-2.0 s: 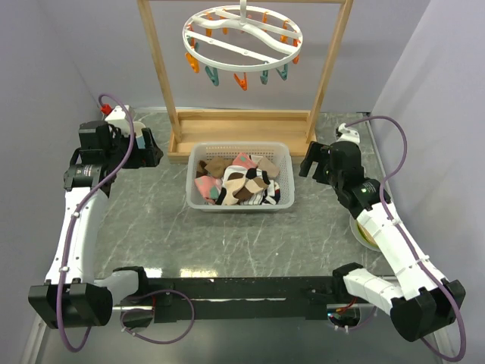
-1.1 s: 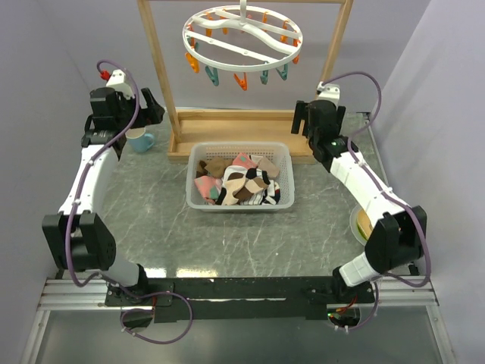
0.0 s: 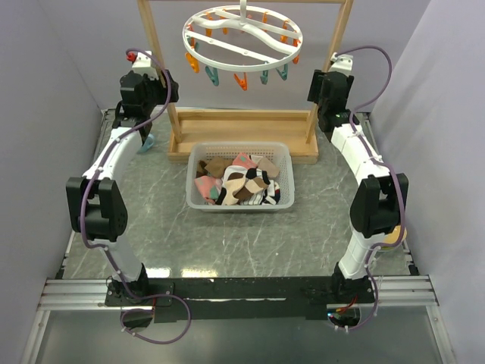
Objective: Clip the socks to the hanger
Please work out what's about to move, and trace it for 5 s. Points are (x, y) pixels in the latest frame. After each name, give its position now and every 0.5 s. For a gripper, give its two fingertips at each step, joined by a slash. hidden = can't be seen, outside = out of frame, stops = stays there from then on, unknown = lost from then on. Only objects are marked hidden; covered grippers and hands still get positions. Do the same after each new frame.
wooden hanging rack: (244, 82) (245, 82) (245, 82) (248, 88) (250, 90) (250, 90) (251, 89) (252, 92) (255, 103) (256, 111) (257, 114)
white round clip hanger: (242, 42) (243, 42) (243, 42) (248, 49) (250, 52) (250, 52) (249, 52) (250, 57) (252, 72) (255, 83) (255, 85)
white plastic basket of socks: (240, 177) (240, 177) (240, 177) (242, 185) (243, 190) (243, 190) (243, 190) (242, 195) (241, 210) (241, 221) (240, 223)
beige and brown sock: (242, 188) (242, 188) (242, 188) (246, 197) (247, 202) (247, 202) (247, 202) (246, 207) (245, 224) (244, 235) (243, 237)
robot's left gripper: (157, 85)/(177, 85) (162, 84)/(167, 84) (163, 85)/(167, 85) (165, 100)/(169, 100) (162, 110)/(179, 111) (160, 104)/(180, 103) (165, 97)/(177, 94) (167, 99)/(179, 98) (167, 110)/(178, 109) (166, 120)/(178, 119) (155, 127)/(181, 130)
robot's right gripper: (318, 89)/(337, 92) (321, 90)/(329, 92) (321, 90)/(327, 92) (326, 108)/(330, 110) (323, 112)/(345, 118) (319, 91)/(339, 96) (322, 91)/(327, 92) (327, 104)/(332, 106) (331, 119)/(337, 121) (336, 131)/(342, 133) (329, 138)/(352, 147)

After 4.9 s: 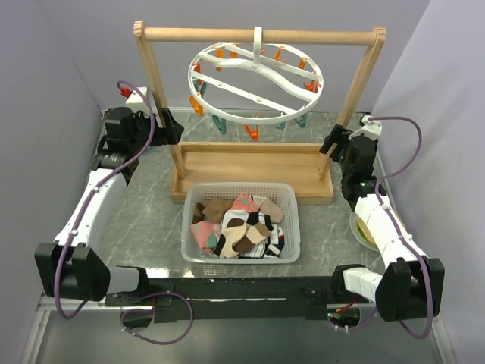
robot's left gripper: (158, 128)/(182, 128) (146, 142)/(174, 151) (162, 177)/(179, 194) (168, 184)/(183, 203) (172, 182)/(187, 198) (172, 176)/(190, 193) (166, 153)/(188, 166) (170, 117)/(192, 126) (177, 99)/(197, 110) (183, 102)/(204, 112) (190, 100)/(207, 107)
robot's right gripper: (328, 138)/(350, 145) (300, 157)/(324, 159) (271, 203)/(276, 202) (270, 218)/(270, 218) (285, 224)/(285, 224) (280, 216)/(294, 218) (268, 197)/(288, 195) (264, 201)/(281, 197) (264, 200)/(281, 196) (267, 200)/(284, 196) (269, 201)/(284, 198)

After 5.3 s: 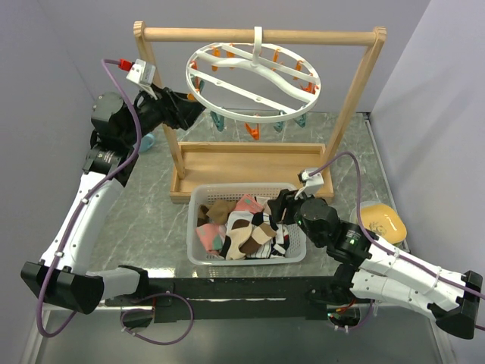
beige and brown sock: (249, 237) (249, 237) (249, 237) (249, 238) (248, 238) (245, 235) (239, 219) (236, 214) (237, 219) stops
robot's left gripper: (189, 96)/(206, 103) (195, 98)/(202, 101) (198, 99)/(199, 100) (197, 101)/(198, 102) (197, 103)/(198, 103) stops
robot's right gripper: (269, 201)/(284, 198) (271, 202)/(283, 199) (270, 205)/(283, 202) (250, 229)/(265, 222) (243, 233)/(256, 228) (242, 231)/(242, 231) (234, 201)/(234, 201) (227, 187)/(227, 187) (237, 200)/(253, 193) (259, 232)/(271, 231) (254, 235)/(262, 236)

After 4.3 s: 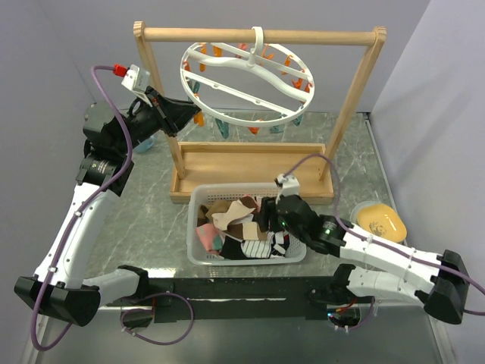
beige and brown sock: (239, 220) (240, 219) (241, 218) (249, 210) (237, 216) (221, 220) (226, 219) stops
robot's right gripper: (256, 217)/(271, 214) (255, 235)/(264, 235) (263, 225)/(263, 225) (262, 203)/(262, 203) (232, 198)/(232, 197) (216, 212)/(216, 212) (240, 216)/(248, 209) (245, 214)/(264, 209) (250, 224)/(263, 226) (251, 218)/(263, 222) (250, 216)/(261, 221)

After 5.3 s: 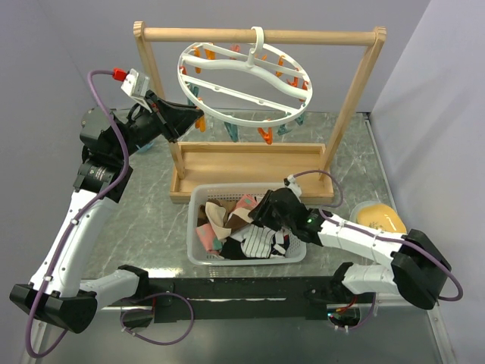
beige and brown sock: (228, 219) (228, 218) (236, 211) (246, 203) (233, 200) (217, 191) (215, 181) (216, 179) (226, 173) (220, 175) (218, 175)
robot's right gripper: (250, 214)/(259, 219) (252, 207)/(253, 207) (243, 211)/(243, 211) (251, 172)/(251, 172) (220, 187)/(220, 187) (208, 163)/(208, 163) (219, 151)/(219, 151) (215, 149)/(215, 149) (220, 145)/(220, 145) (218, 147)/(218, 147) (215, 147)/(215, 147)

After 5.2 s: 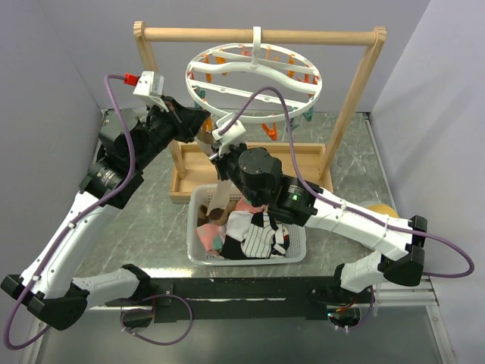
robot's left gripper: (206, 111)/(207, 111) (209, 115)/(210, 115) (208, 114)/(210, 115) (211, 116)/(212, 117) (215, 121)/(216, 122) (216, 122)/(217, 123) (213, 120)/(214, 120) (210, 118)/(212, 118) stops
robot's right gripper: (213, 147)/(213, 147) (208, 151)/(208, 151) (217, 148)/(217, 148) (221, 156)/(221, 156) (224, 152)/(224, 152) (223, 153)/(223, 153) (218, 151)/(218, 151) (216, 152)/(216, 152) (212, 149)/(212, 149) stops

